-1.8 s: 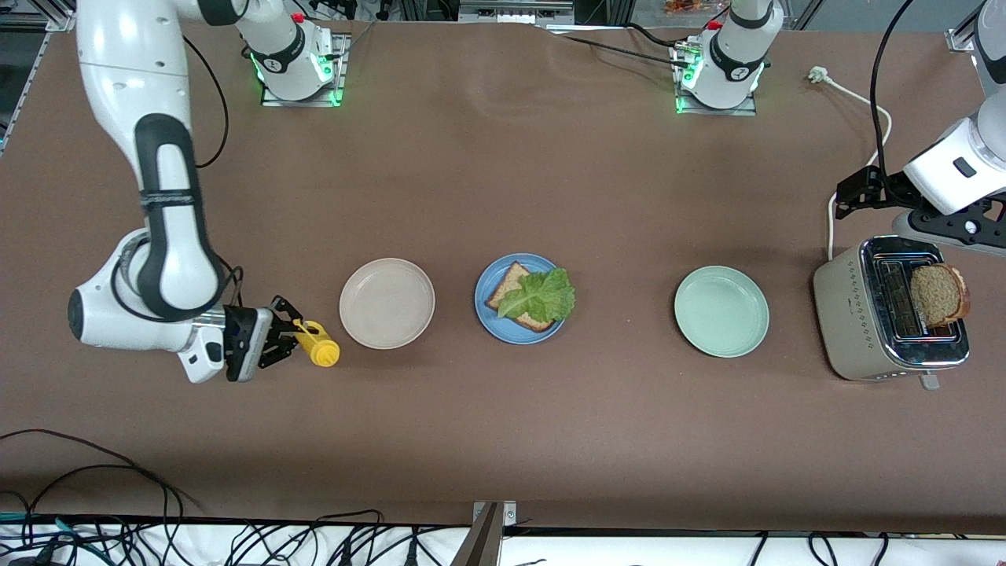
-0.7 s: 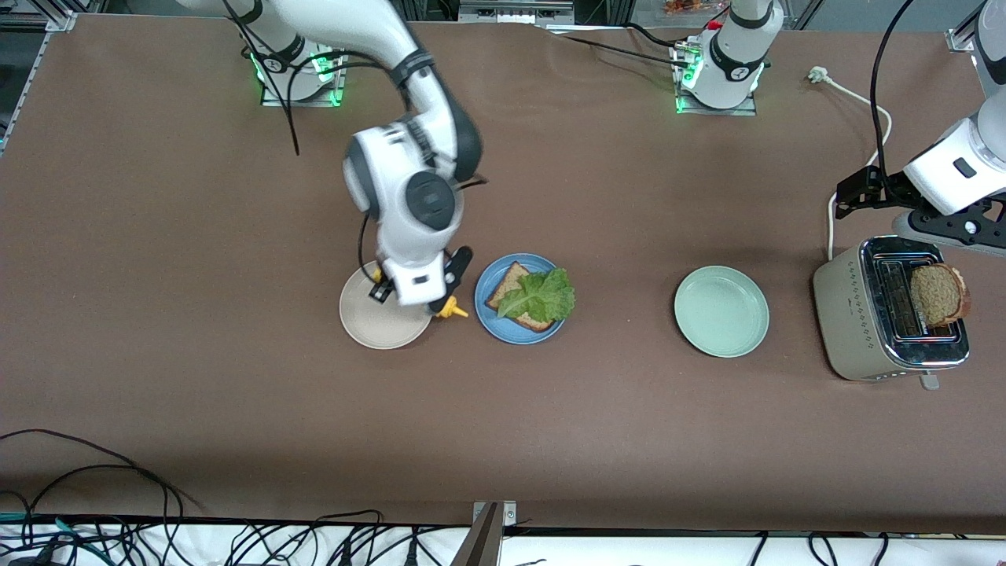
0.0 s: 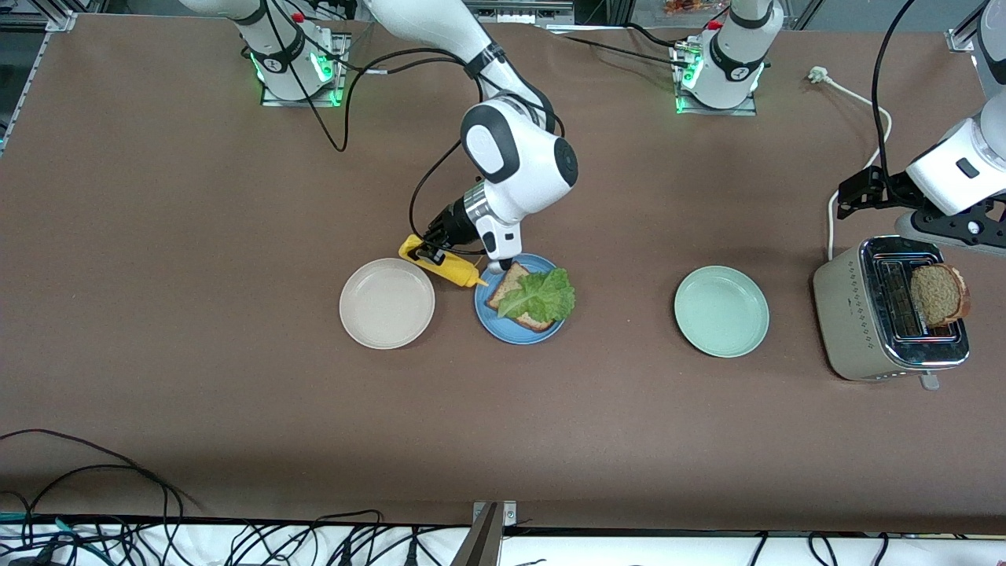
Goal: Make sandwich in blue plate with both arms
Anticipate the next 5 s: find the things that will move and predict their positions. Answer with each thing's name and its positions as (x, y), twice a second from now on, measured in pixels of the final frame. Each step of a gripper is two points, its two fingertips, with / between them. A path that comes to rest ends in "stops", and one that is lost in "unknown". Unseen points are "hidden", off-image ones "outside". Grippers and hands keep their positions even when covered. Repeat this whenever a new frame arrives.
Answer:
yellow mustard bottle: (445, 264) (448, 270) (385, 297) (314, 327) (240, 326) (259, 333) (281, 340) (293, 343) (299, 339) stops
robot's left gripper: (842, 212)/(905, 225) (844, 213)/(908, 225) (850, 213)/(914, 225) (855, 213)/(919, 225) (866, 214)/(930, 224) (885, 216)/(949, 223) (905, 229)/(966, 234) (931, 249)/(989, 254) (948, 262)/(998, 268) (930, 287)/(970, 291) (940, 293)/(948, 294)
robot's right gripper: (410, 256)/(413, 250) (414, 262)/(416, 256) (382, 287)/(387, 279) (293, 316)/(297, 306) (251, 320)/(251, 310) (279, 333)/(278, 324) (294, 344)/(293, 336) (309, 348)/(308, 340) (315, 346)/(315, 338) (309, 359)/(309, 328) (239, 352)/(241, 311)

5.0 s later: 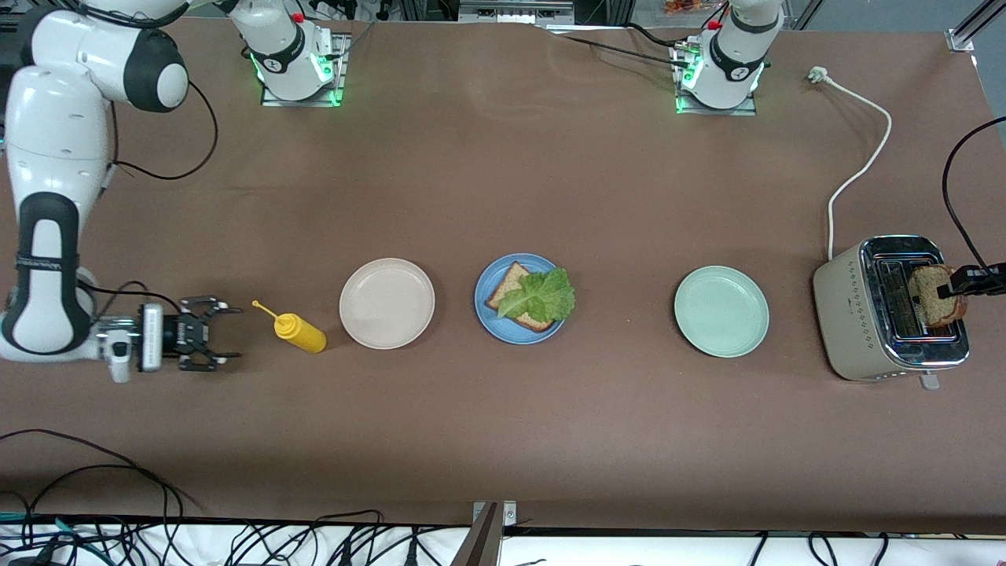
toasted bread slice: (938, 294) (944, 294) (902, 260) (819, 227) (688, 213) (598, 230) (565, 249) (533, 269) (520, 278) stops
robot's left gripper: (940, 293)/(947, 294) (956, 289)/(961, 290) (959, 258)/(965, 259) (849, 218)/(854, 221) (698, 203)/(702, 205) (596, 234)/(599, 236) (539, 262)/(542, 264) (529, 272)/(532, 274) (530, 275)/(543, 284) (537, 289)/(568, 311) (572, 306)/(606, 332)
robot's right gripper: (237, 352)/(239, 311) (135, 326)/(145, 282) (75, 275)/(110, 242) (71, 241)/(127, 230) (95, 232)/(148, 226) (87, 223)/(145, 217) (69, 219)/(130, 213) (50, 211)/(112, 206) (39, 206)/(103, 202) (26, 205)/(91, 202) (20, 204)/(86, 201)

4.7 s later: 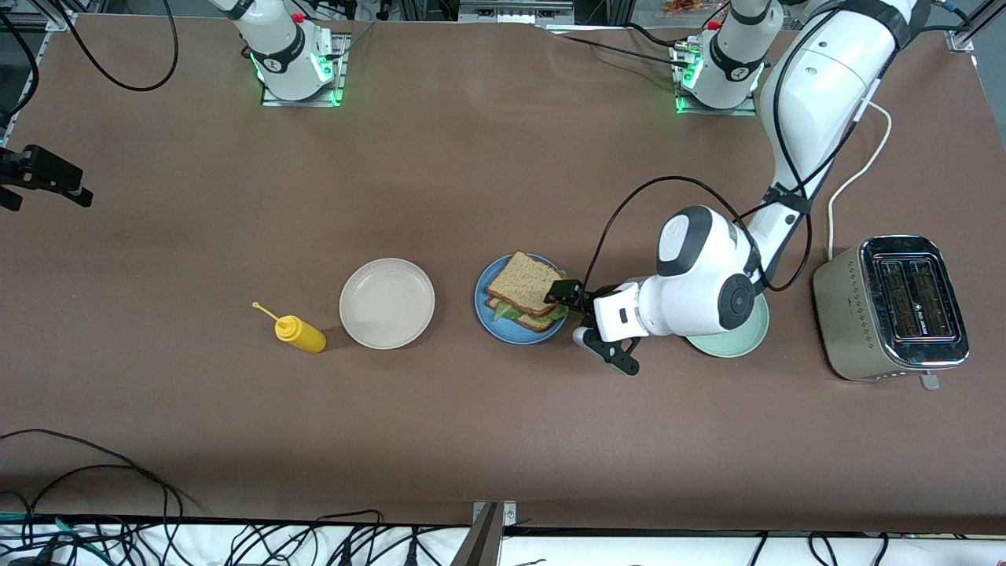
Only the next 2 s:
robot's left gripper: (548, 297)/(580, 321) (598, 313)/(635, 340) (682, 293)/(727, 321) (766, 247)/(824, 269) (793, 202)/(857, 215)

